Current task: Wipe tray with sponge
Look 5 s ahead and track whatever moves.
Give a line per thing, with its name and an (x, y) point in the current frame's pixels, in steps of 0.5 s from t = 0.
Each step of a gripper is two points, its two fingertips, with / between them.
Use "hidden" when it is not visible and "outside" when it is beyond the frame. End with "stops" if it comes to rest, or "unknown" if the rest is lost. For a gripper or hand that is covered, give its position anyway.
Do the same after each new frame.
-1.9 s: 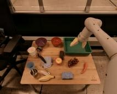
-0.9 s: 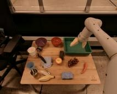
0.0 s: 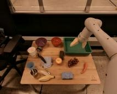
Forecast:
blue sponge: (67, 76) (67, 76) (67, 76) (67, 76) (67, 76) (67, 76) (67, 76) (67, 76) (67, 76) (66, 79) (66, 79)
robot's right gripper: (72, 46)/(83, 48) (72, 46)/(83, 47) (68, 51)/(79, 50) (65, 63)/(75, 58) (64, 66)/(74, 60) (66, 75)/(71, 66) (66, 76)/(71, 67) (63, 78)/(68, 68) (62, 81)/(67, 71) (63, 80)/(66, 74) (67, 76)/(67, 75)

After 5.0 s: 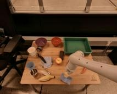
blue sponge: (66, 79) (73, 71) (78, 65) (80, 61) (81, 53) (81, 46) (78, 44) (76, 44) (77, 45) (79, 47) (79, 47)
robot's right gripper: (67, 76)/(67, 75) (73, 69)/(73, 69) (82, 60)/(82, 60) (82, 60)/(83, 59) (84, 49)/(84, 49) (84, 44)/(84, 44) (82, 43)/(82, 43) (78, 42)/(78, 42) (77, 45)/(77, 45) (80, 47)/(81, 47) (81, 44)/(81, 44)

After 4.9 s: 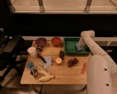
blue sponge: (80, 47) (75, 46) (75, 50) (76, 48) (76, 46) (73, 47) (74, 47) (78, 47) (80, 45) (80, 46) (80, 47)
robot's right gripper: (81, 45)/(82, 45) (77, 44)/(77, 44) (77, 49)/(78, 49) (80, 48)/(80, 48) (77, 44)/(78, 44) (75, 45)/(76, 45) (76, 46)/(76, 45) (81, 45)/(82, 45) (81, 43)/(81, 43) (75, 43)/(76, 43) (76, 46)/(77, 45)

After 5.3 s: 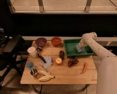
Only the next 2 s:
blue sponge: (80, 48) (83, 47) (80, 45) (77, 47) (79, 50)
robot's right gripper: (81, 46)/(82, 46) (85, 46)/(86, 46) (81, 43)/(82, 43) (78, 46)/(79, 46) (82, 48)/(82, 48)

